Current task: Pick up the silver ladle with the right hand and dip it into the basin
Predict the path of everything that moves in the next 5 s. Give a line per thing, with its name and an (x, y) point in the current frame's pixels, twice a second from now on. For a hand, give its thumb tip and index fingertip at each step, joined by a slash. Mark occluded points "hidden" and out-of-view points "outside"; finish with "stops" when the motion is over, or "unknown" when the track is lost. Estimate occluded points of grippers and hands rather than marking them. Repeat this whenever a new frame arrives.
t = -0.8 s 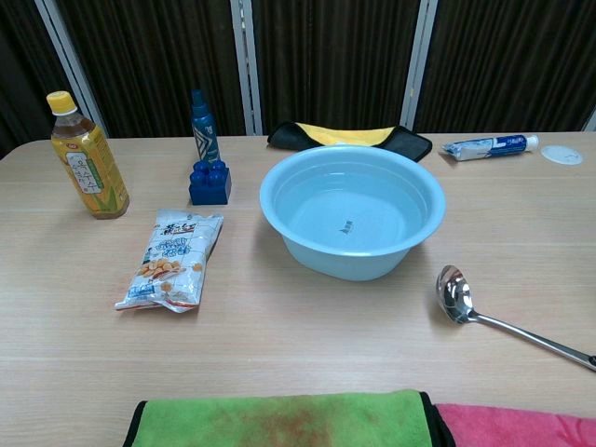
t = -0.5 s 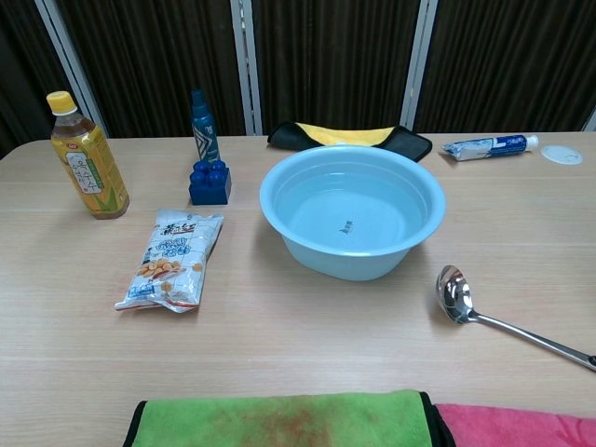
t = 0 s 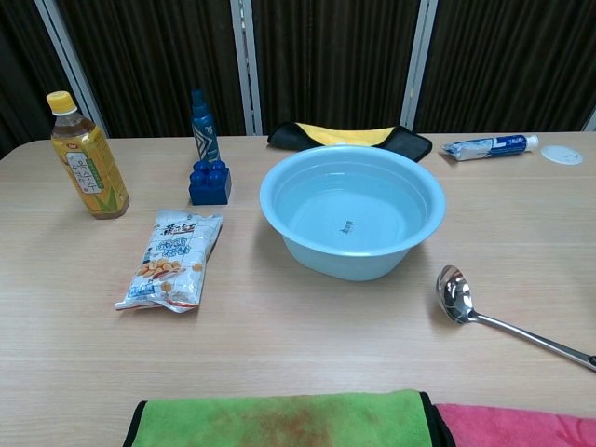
silver ladle: (518, 328) (518, 328) (518, 328) (518, 328) (518, 328) (518, 327) (523, 351) (527, 362) (530, 346) (533, 300) (534, 243)
robot hand with orange fingertips: outside outside outside (589, 363)/(565, 329) (581, 365)/(556, 330) (580, 365)/(559, 333) (571, 361)/(561, 342) (575, 348)/(570, 337) outside outside outside

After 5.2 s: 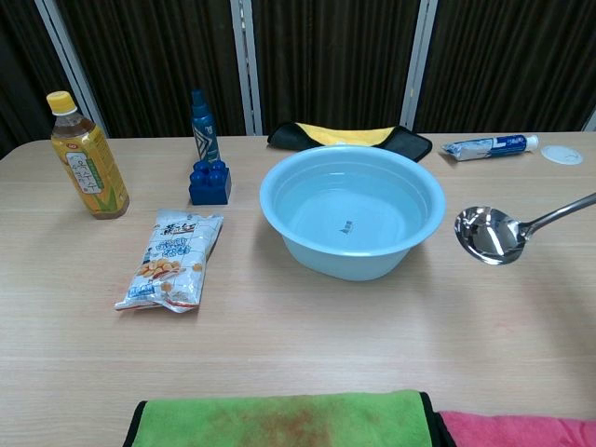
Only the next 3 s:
silver ladle: (535, 222) (488, 193) (427, 195) (409, 214) (401, 215) (399, 183) (402, 172)
robot hand with orange fingertips: outside (561, 166)/(555, 156) (480, 170)/(473, 160) (456, 199)/(450, 190) (444, 208)/(439, 199) (436, 175)/(430, 165) (439, 162)/(433, 151)

